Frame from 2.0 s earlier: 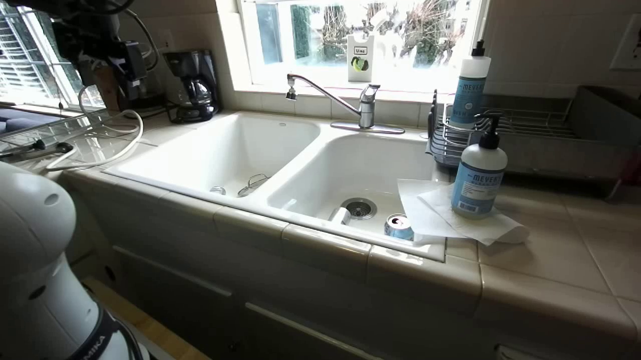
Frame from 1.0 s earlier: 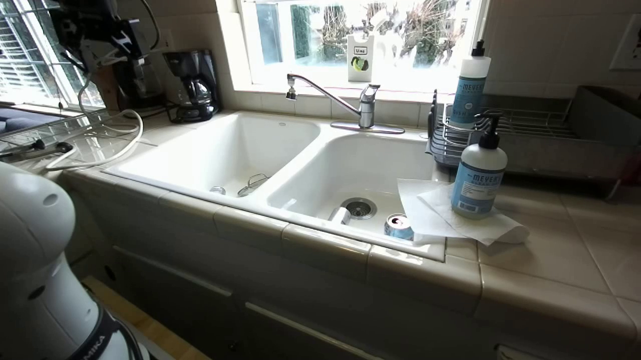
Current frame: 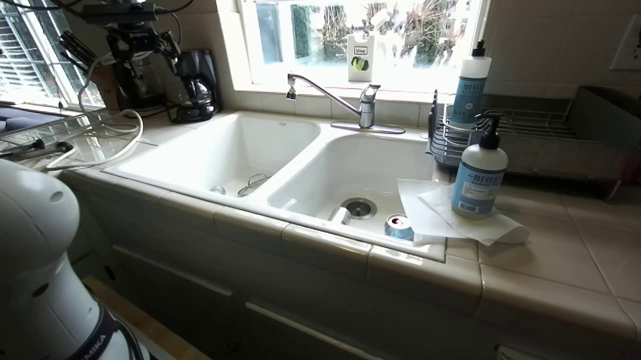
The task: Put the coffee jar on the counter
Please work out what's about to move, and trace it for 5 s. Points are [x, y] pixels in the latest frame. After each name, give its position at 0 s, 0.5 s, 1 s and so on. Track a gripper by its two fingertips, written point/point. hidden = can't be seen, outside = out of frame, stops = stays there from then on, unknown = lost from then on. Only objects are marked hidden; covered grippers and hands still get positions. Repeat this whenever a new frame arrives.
gripper: [175, 73]/[141, 76] [188, 67]/[158, 69] [187, 66]/[157, 68] [191, 66]/[161, 68] [204, 75]/[176, 76] [200, 81]/[173, 81] [200, 83]/[175, 84] [203, 81]/[183, 83] [204, 81]/[185, 83] [199, 84]/[187, 85] [198, 84]/[187, 85]

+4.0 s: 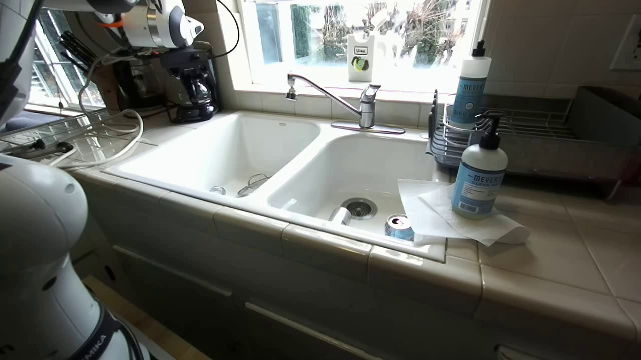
glass coffee carafe with black handle: [190, 102] [190, 102] [190, 102] [189, 101] [188, 99] [187, 98] [186, 99] [185, 99] [185, 101] [184, 107] [178, 114]
gripper: [204, 81]/[185, 83] [199, 84]/[187, 85] [198, 84]/[187, 85] [199, 88]/[185, 88] [196, 89]/[189, 90] [186, 89]/[185, 89] [180, 93]/[180, 93] [179, 95]/[179, 95] [178, 100]/[178, 100] [181, 108]/[181, 108] [180, 117]/[180, 117]

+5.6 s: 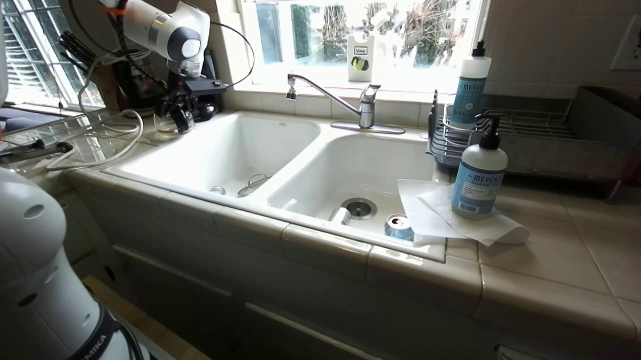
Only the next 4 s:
gripper: [175, 123]/[175, 123] [172, 122]/[172, 122] [178, 115]/[178, 115] [187, 113]/[179, 114] [187, 104]/[171, 105] [169, 92]/[151, 93] [154, 69]/[123, 66] [140, 73]/[98, 64] [134, 77]/[87, 68]

